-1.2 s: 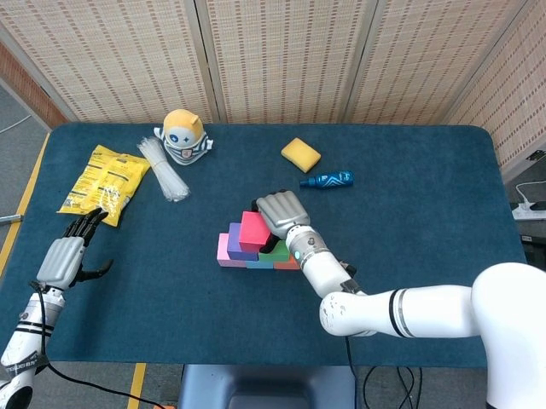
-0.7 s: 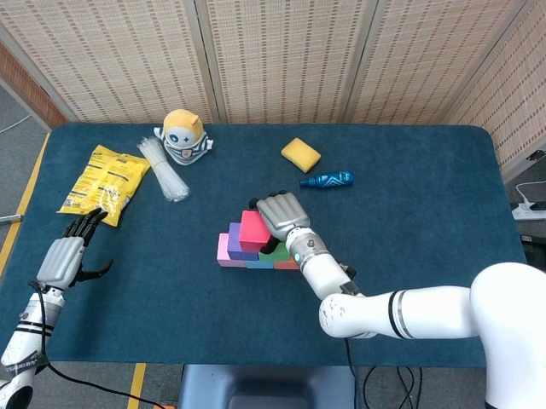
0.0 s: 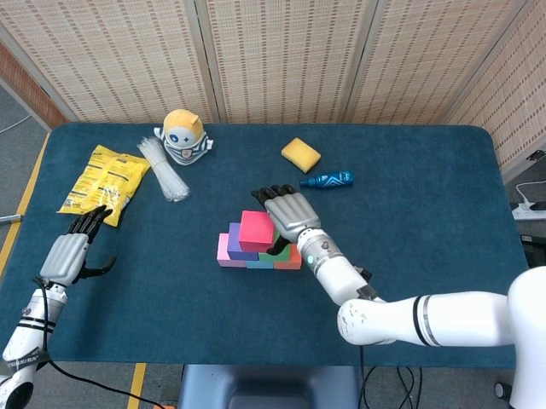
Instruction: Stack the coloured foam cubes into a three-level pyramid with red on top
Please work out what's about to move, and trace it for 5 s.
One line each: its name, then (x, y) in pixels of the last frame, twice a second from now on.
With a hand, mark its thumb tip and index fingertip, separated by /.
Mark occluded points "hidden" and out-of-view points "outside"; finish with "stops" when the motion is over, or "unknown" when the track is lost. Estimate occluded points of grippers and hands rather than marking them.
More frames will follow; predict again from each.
left robot hand: (116, 257)/(113, 210) (123, 261)/(125, 221) (154, 272)/(163, 233) (182, 283)/(196, 241) (181, 285)/(197, 244) (177, 285)/(192, 244) (179, 284)/(195, 245) (192, 286)/(209, 252) (198, 284)/(215, 253) (200, 284)/(215, 251) (196, 287)/(213, 251)
right robot hand: (267, 251)/(252, 193) (312, 245)/(306, 186) (312, 251)/(309, 198) (295, 246)/(295, 195) (290, 249)/(289, 198) (295, 249)/(293, 199) (305, 250)/(304, 199) (305, 253)/(304, 204) (302, 252)/(300, 204) (302, 252)/(301, 204) (307, 252)/(305, 203)

